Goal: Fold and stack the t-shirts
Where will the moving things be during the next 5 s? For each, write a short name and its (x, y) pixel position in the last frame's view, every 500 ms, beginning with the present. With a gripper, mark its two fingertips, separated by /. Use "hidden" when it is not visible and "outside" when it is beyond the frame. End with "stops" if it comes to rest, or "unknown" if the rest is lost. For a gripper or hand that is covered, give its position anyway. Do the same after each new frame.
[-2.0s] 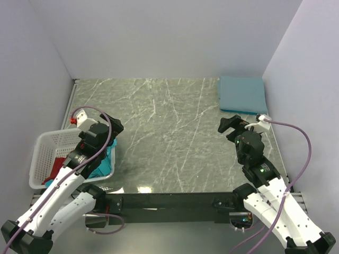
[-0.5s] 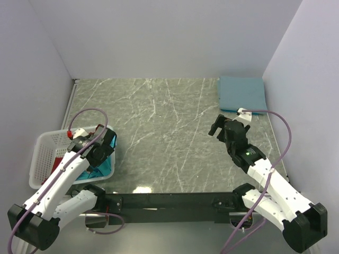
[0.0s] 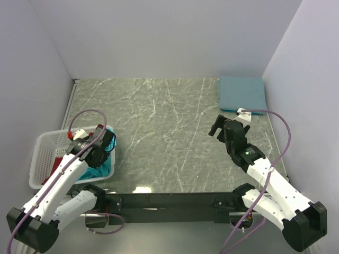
teal t-shirt: (88, 162) (90, 157) (85, 139) (84, 100) (114, 80) (168, 88) (174, 122) (172, 127) (172, 127) (174, 127) (176, 127)
red t-shirt: (69, 161) (71, 158) (74, 152) (73, 151) (73, 150) (73, 150) (72, 148) (72, 148) (69, 150) stops
robot's left gripper: (100, 161)/(100, 161) (99, 147)/(99, 147) (86, 102)/(86, 102) (56, 35)/(56, 35) (131, 4)/(131, 4) (169, 42)/(169, 42) (139, 112)/(154, 108) (131, 142)/(145, 134) (127, 140)/(140, 132) (131, 138)/(134, 136) (132, 135)/(132, 135)
robot's right gripper: (213, 126)/(230, 132) (213, 126)/(230, 132) (213, 126)/(230, 132) (214, 126)/(231, 132) (217, 124)/(234, 131) (220, 125)/(237, 132) (218, 126)/(236, 133) (214, 129)/(231, 136) (213, 128)/(228, 134) (213, 124)/(226, 131) (212, 123)/(219, 126)

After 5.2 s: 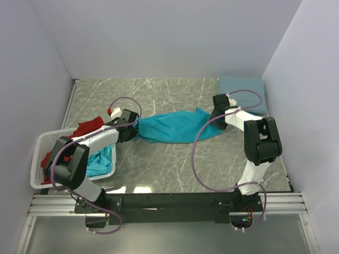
teal t-shirt: (177, 127) (177, 128) (173, 128) (172, 112) (174, 114) (175, 133) (186, 134) stops
robot's left gripper: (132, 135)/(132, 135) (132, 133)/(132, 133) (130, 127)/(130, 127) (110, 84)/(110, 84) (99, 70)/(99, 70) (134, 97)/(149, 91) (135, 96)/(150, 90) (142, 154)/(157, 150) (144, 187)/(157, 184) (152, 181)/(158, 180) (152, 174)/(152, 174)
robot's right gripper: (212, 124)/(219, 128) (214, 131)/(224, 135) (217, 128)/(217, 128) (241, 88)/(241, 88) (270, 97)/(270, 97) (229, 121)/(237, 127) (231, 114)/(244, 123) (238, 130)/(250, 142) (238, 134)/(250, 147) (238, 136)/(250, 148) (237, 138)/(249, 149)

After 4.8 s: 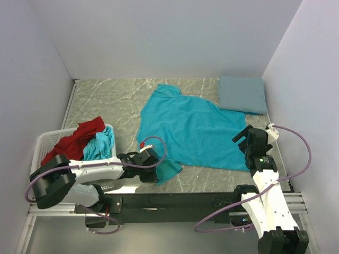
teal t-shirt: (188, 134) (188, 129) (185, 128) (183, 128) (183, 128) (178, 121) (183, 106) (179, 112) (178, 141) (178, 166) (178, 168)
robot's left gripper: (157, 180)/(157, 180) (134, 147)/(134, 147) (131, 133)/(131, 133) (128, 136)/(128, 136) (129, 142)/(129, 142) (130, 134)/(130, 134) (116, 82)/(116, 82) (78, 61)/(78, 61) (114, 58)/(114, 58) (134, 112)/(149, 107) (138, 106)/(152, 101)
robot's right gripper: (238, 137)/(250, 149) (232, 140)/(244, 151) (216, 156)/(229, 165) (215, 171)/(226, 180) (216, 176)/(220, 178) (219, 153)/(219, 153) (244, 105)/(244, 105) (294, 101)/(294, 101) (269, 99)/(269, 99) (225, 125)/(233, 130) (222, 114)/(236, 122)

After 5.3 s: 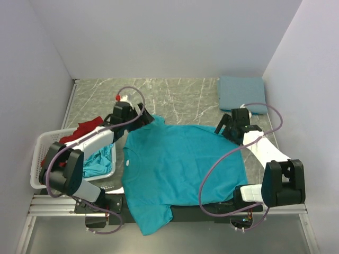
teal t-shirt: (178, 168) (178, 168) (178, 167) (178, 164) (177, 158) (177, 152) (176, 147) stops
robot's left gripper: (140, 125)/(154, 119) (146, 137)/(159, 131) (145, 137)/(159, 131) (143, 135)/(157, 128) (142, 125)/(155, 118) (142, 113)/(155, 106) (141, 118)/(154, 111) (137, 169)/(154, 165) (129, 201)/(143, 197) (130, 204)/(138, 202) (139, 201)/(139, 201)
robot's right gripper: (217, 132)/(230, 140) (212, 129)/(225, 136) (216, 111)/(229, 117) (215, 133)/(229, 139) (212, 129)/(225, 135) (210, 120)/(223, 125) (215, 119)/(229, 125) (222, 130)/(235, 138) (222, 131)/(236, 140) (222, 134)/(236, 143) (221, 150)/(234, 160)

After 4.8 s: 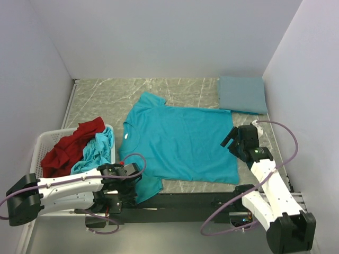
teal t-shirt: (176, 144) (176, 144) (176, 144) (176, 144) (176, 143) (176, 138) (176, 135) (175, 132) stops
robot's left gripper: (136, 204)/(136, 204) (143, 195)/(143, 195) (143, 193)/(143, 193) (143, 189)/(143, 189) (144, 182)/(144, 182) (143, 161)/(143, 161) (140, 145)/(140, 145) (139, 132)/(139, 132) (142, 122)/(142, 122) (135, 115)/(150, 108) (143, 132)/(156, 125)
robot's right gripper: (223, 143)/(236, 153) (219, 162)/(231, 172) (219, 176)/(226, 183) (222, 179)/(226, 182) (225, 176)/(225, 176) (224, 158)/(224, 158) (222, 148)/(222, 148) (223, 142)/(223, 142) (224, 139)/(224, 139) (219, 128)/(231, 137) (208, 135)/(222, 142)

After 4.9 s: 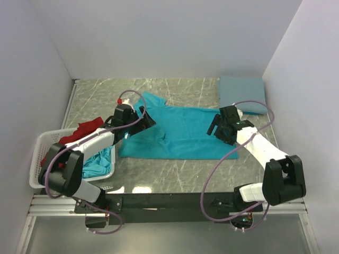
teal t-shirt: (175, 131) (173, 136) (171, 147) (172, 152) stops
robot's left gripper: (142, 129)/(155, 123) (141, 144)/(154, 137) (133, 168)/(147, 160) (138, 129)/(153, 121) (138, 116)/(152, 108) (125, 114)/(139, 106) (126, 116)/(137, 110) (128, 112)/(136, 109) (135, 111)/(135, 111) stops
robot's right gripper: (209, 134)/(223, 141) (207, 145)/(221, 151) (210, 160)/(224, 168) (210, 129)/(225, 138) (210, 122)/(223, 130) (206, 116)/(218, 124) (206, 110)/(218, 118) (210, 113)/(223, 121) (211, 112)/(223, 120) (213, 112)/(222, 118) (216, 115)/(221, 119)

